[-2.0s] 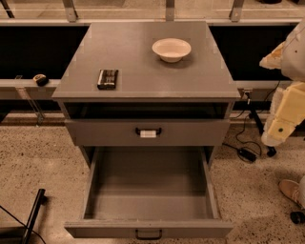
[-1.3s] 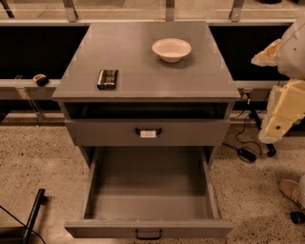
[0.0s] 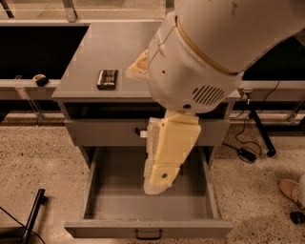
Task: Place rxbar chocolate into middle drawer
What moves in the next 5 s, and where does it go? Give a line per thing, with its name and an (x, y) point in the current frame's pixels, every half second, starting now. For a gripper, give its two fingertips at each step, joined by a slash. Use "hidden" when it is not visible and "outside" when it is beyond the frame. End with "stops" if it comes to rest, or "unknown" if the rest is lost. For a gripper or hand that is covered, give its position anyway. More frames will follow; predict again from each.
robot gripper with yellow fingers: (126, 73)/(152, 191) (126, 73)/(152, 191) (134, 73)/(158, 186) (147, 73)/(168, 177) (159, 73)/(178, 168) (164, 74)/(180, 163) (170, 75)/(182, 157) (156, 67)/(164, 140) (142, 59)/(146, 123) (131, 54)/(130, 109) (126, 55)/(118, 102)

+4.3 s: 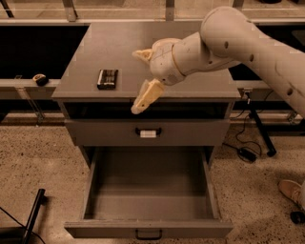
black rxbar chocolate bar: (108, 80) (108, 80) (108, 80) (108, 79) (108, 77) (108, 75) (110, 71) (109, 69) (107, 87) (107, 112) (114, 129)
robot gripper with yellow fingers: (133, 53)/(134, 112) (128, 54)/(122, 104) (123, 56)/(110, 96) (118, 57)/(102, 90) (112, 61)/(100, 86) (107, 64)/(98, 83) (107, 61)/(99, 78) (105, 56)/(99, 77) (103, 73)/(98, 98) (103, 97)/(98, 124) (109, 112)/(104, 141)

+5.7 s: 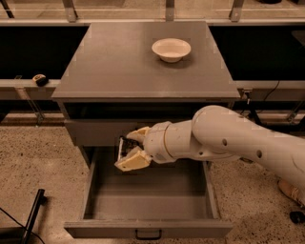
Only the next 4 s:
black rxbar chocolate bar: (129, 152) (135, 162) (145, 171) (153, 178) (147, 183) (142, 189) (137, 193) (138, 192) (138, 191)
robot gripper with yellow fingers: (126, 136)/(116, 165) (131, 147)/(121, 174) (142, 157)/(133, 183) (150, 165)/(141, 189) (146, 171)/(137, 194) (141, 178)/(132, 199) (135, 183)/(127, 204) (137, 181)/(127, 202) (138, 178)/(128, 201)

